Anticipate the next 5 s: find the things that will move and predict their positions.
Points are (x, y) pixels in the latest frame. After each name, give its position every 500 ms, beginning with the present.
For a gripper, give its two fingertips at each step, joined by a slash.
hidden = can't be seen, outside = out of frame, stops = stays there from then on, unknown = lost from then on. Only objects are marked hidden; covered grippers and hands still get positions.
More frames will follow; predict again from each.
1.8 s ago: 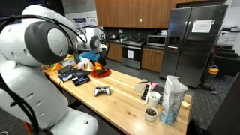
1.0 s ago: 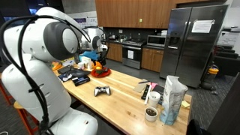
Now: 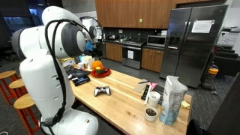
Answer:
gripper: (100, 60)/(94, 58) (100, 60)/(94, 58) (100, 60)/(94, 58) (99, 64)/(92, 61) (93, 70)/(88, 67) (93, 77)/(89, 73) (95, 82)/(91, 78) (96, 86)/(94, 80) (98, 87)/(95, 81) (99, 88)/(96, 83) (100, 90)/(99, 84)

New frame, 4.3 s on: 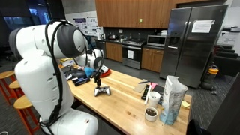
gripper: (98, 88)/(96, 83) (99, 89)/(97, 83) (100, 90)/(100, 84) (98, 90)/(98, 85) (96, 90)/(97, 85) (97, 91)/(98, 86) (100, 92)/(101, 87) (101, 92)/(102, 87) stops

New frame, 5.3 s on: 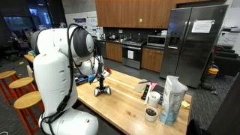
silver and black game controller: (102, 90) (102, 90) (102, 90) (102, 89) (104, 89) (105, 89) stops
gripper: (103, 92)/(103, 87) (103, 92)/(103, 87) (101, 92)/(102, 87) (102, 91)/(103, 86) (102, 90)/(106, 86) (102, 90)/(107, 86) (103, 88)/(109, 86) (103, 86)/(109, 86) (103, 86)/(109, 86) (101, 87)/(109, 87) (103, 90)/(111, 88)

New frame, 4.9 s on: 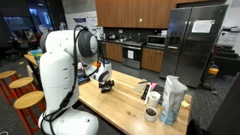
gripper: (103, 89)/(111, 88) (103, 88)/(111, 86) (103, 86)/(111, 84) (102, 87)/(110, 84) (102, 87)/(109, 85) (103, 86)/(109, 86) (105, 85)/(110, 87) (105, 85)/(110, 87) (105, 84)/(109, 87) (105, 86)/(110, 88) (105, 87)/(111, 89)

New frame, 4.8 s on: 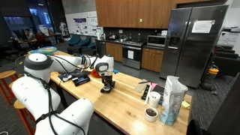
gripper: (106, 87)/(111, 89) (105, 86)/(110, 87) (107, 86)/(112, 87) (107, 86)/(114, 87) (109, 86)/(116, 87) (110, 84)/(118, 84) (113, 80)/(121, 78) (118, 79)/(127, 76) (116, 78)/(123, 73) (109, 80)/(114, 75) (109, 81)/(114, 76)

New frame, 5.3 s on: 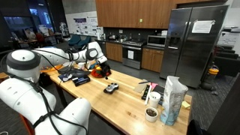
gripper: (107, 79)/(110, 74) (115, 80)/(116, 76) (117, 84)/(117, 79) (114, 85)/(113, 80) (113, 85)/(109, 81) (116, 85)/(110, 81) (115, 85)/(110, 81) (114, 88)/(109, 83) (114, 89)/(109, 84) (116, 91)/(111, 88) (117, 91)/(114, 87)

